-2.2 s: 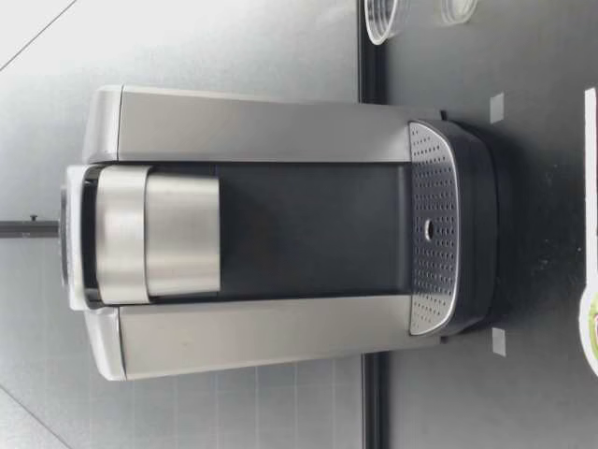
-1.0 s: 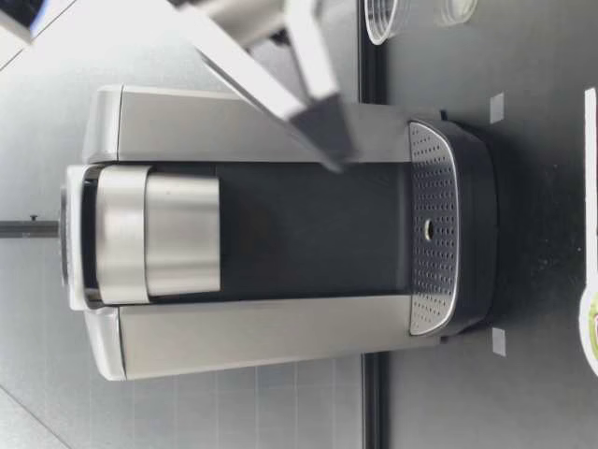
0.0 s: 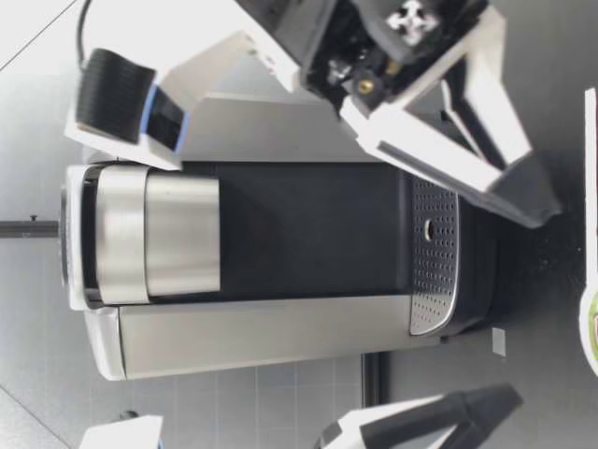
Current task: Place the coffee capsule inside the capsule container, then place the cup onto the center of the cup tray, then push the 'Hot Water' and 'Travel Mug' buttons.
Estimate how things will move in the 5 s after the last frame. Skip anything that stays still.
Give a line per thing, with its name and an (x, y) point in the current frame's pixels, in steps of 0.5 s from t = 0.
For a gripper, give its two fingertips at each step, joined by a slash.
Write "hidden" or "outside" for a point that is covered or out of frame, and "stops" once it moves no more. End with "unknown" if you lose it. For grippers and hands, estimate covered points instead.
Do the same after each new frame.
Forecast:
white coffee capsule: (592, 329) (592, 329) (592, 329) (592, 329) (592, 329) (592, 329) (574, 331) (551, 333) (536, 334) stops
silver coffee machine lid: (106, 236) (106, 236) (106, 236) (106, 236) (106, 236) (106, 236) (106, 236) (106, 236) (105, 236) (91, 236) (58, 236)
left gripper: (520, 395)/(570, 447) (550, 367)/(581, 435) (580, 339)/(592, 420) (596, 316)/(596, 400) (596, 303)/(596, 370) (596, 301)/(596, 352) (566, 304)/(583, 349) (525, 307)/(563, 345) (500, 309)/(551, 342) stops
right gripper: (539, 224)/(558, 212) (562, 244)/(573, 231) (584, 263)/(589, 250) (596, 277)/(596, 263) (596, 279)/(596, 266) (583, 282)/(593, 270) (429, 257)/(440, 251) (239, 221)/(242, 222) (113, 198)/(111, 203) (57, 193)/(56, 197) (0, 185)/(0, 188)

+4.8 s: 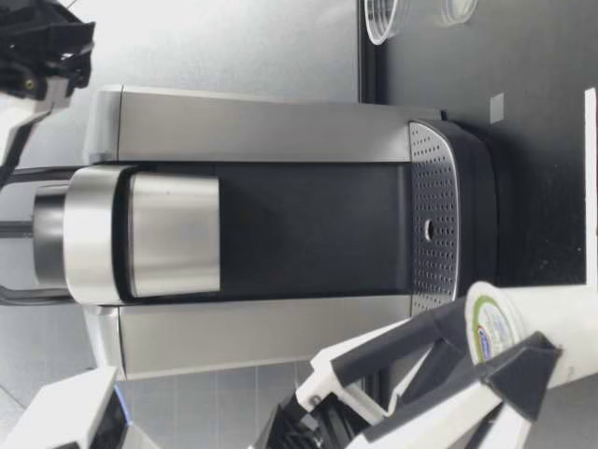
white coffee capsule: (536, 334) (531, 333) (390, 300) (249, 267) (87, 258) (21, 255) (50, 246) (66, 241) (74, 242) (96, 239) (103, 238)
silver coffee machine lid: (71, 236) (39, 236) (32, 236) (24, 236) stops
left gripper: (500, 309)/(551, 342) (493, 309)/(544, 340) (348, 280)/(393, 308) (202, 251)/(241, 276) (58, 246)/(83, 260) (4, 243)/(25, 250) (25, 236)/(63, 242) (38, 230)/(83, 235) (49, 232)/(94, 236) (46, 232)/(100, 237) (9, 258)/(55, 255)
right gripper: (0, 188)/(0, 192) (0, 180)/(0, 183) (0, 157)/(0, 160) (0, 134)/(0, 137) (0, 113)/(0, 117) (0, 103)/(0, 107) (0, 95)/(0, 99) (0, 91)/(0, 94) (0, 92)/(0, 96) (0, 95)/(0, 99) (0, 100)/(0, 104)

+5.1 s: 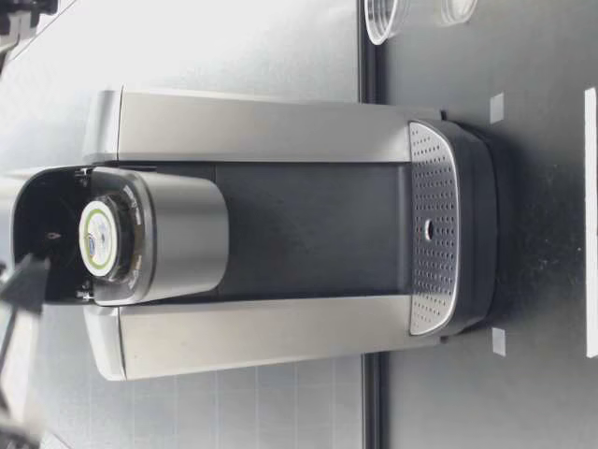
silver coffee machine lid: (22, 236) (22, 236) (25, 236) (44, 236) (76, 236) (99, 236) stops
left gripper: (0, 265)/(43, 260) (80, 321)/(95, 348) (147, 349)/(154, 387) (153, 357)/(158, 397) (147, 358)/(151, 399) (148, 359)/(152, 399) (149, 360)/(152, 400) (151, 362)/(153, 403) (158, 365)/(161, 408) (165, 368)/(168, 411) (169, 367)/(173, 410)
right gripper: (0, 101)/(0, 105) (13, 149)/(6, 147) (26, 185)/(17, 187) (7, 194)/(2, 196) (13, 192)/(11, 195) (44, 196)/(40, 199) (86, 141)/(81, 145) (138, 62)/(134, 65) outside outside outside

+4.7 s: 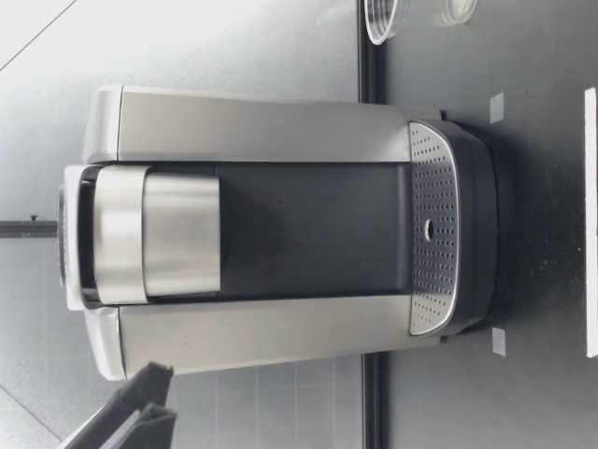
clear plastic cup: (418, 5) (418, 5) (418, 5) (415, 5) (371, 36) (349, 130) (361, 193) (367, 217) (376, 217) (382, 220) (383, 221)
left gripper: (165, 368)/(169, 411) (172, 367)/(176, 409) (178, 367)/(183, 409) (181, 366)/(189, 408) (183, 366)/(190, 408) (193, 370)/(201, 413) (204, 379)/(213, 424) (209, 391)/(220, 439) (200, 398)/(207, 446) (187, 402)/(187, 447) (179, 404)/(175, 447)
right gripper: outside outside outside outside outside (319, 98)/(328, 92) (334, 143)/(344, 137) (340, 168)/(351, 161) (347, 168)/(358, 161) (332, 181)/(355, 160) (302, 136)/(327, 114)

